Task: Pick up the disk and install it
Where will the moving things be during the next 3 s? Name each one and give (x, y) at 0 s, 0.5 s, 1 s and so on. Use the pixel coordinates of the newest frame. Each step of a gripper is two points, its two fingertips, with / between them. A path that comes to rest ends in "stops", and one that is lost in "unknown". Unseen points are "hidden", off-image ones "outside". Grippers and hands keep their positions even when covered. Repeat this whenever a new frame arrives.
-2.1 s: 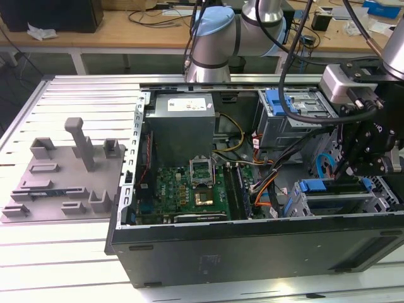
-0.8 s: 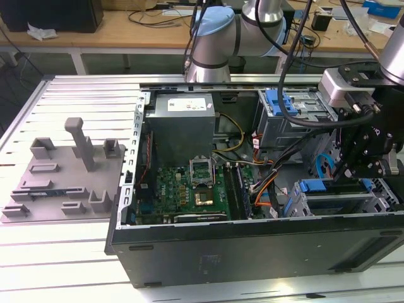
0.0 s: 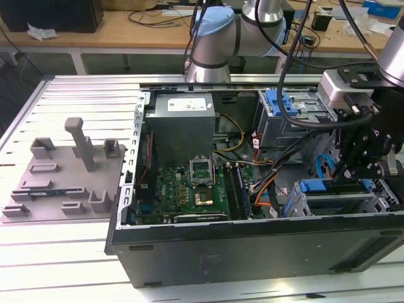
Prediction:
gripper: (339, 178)/(340, 182) (338, 179)/(340, 182) (338, 179)/(340, 182) (338, 179)/(340, 182) (338, 173)/(343, 184) (343, 166)/(348, 176) (347, 158)/(353, 168)

